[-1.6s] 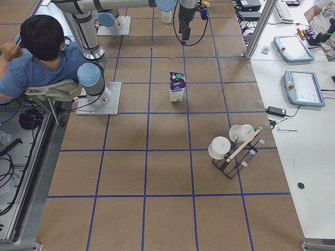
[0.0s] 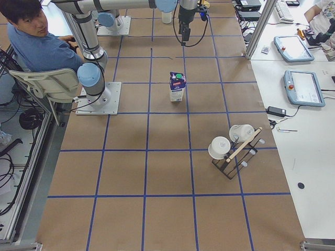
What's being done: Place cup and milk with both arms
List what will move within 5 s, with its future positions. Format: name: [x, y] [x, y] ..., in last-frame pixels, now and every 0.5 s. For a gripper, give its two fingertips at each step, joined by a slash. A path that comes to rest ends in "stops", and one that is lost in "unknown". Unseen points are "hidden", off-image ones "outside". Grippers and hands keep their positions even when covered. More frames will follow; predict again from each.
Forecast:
right gripper: [183, 45]/[184, 42] [183, 46]/[184, 43] [183, 47]/[184, 44] [182, 51]/[183, 48] [181, 55]/[182, 51] [179, 60]/[181, 56] [179, 68]/[181, 64] [180, 73]/[181, 70] [181, 76]/[182, 73] [183, 79]/[183, 75] [183, 79]/[183, 76]

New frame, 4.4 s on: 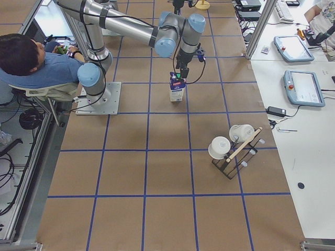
blue and white milk carton: [177, 87] [177, 87] [177, 87] [177, 87] [178, 87] [179, 83] [180, 73] [176, 60] [172, 57] [170, 56] [168, 56]
right gripper: [183, 78]/[183, 75] [183, 79]/[183, 75] [183, 80]/[183, 76] [183, 81]/[183, 77] [184, 80]/[184, 77] [184, 75]/[184, 72] [184, 65]/[184, 61] [179, 52]/[179, 48] [174, 49]/[174, 45] [172, 48]/[172, 45] [171, 48]/[171, 45]

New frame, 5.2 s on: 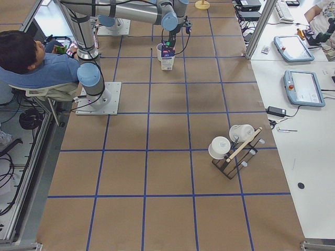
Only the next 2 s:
right gripper: [171, 48]/[171, 44] [176, 50]/[176, 47] [182, 52]/[182, 49] [179, 51]/[180, 48] [177, 50]/[178, 47]

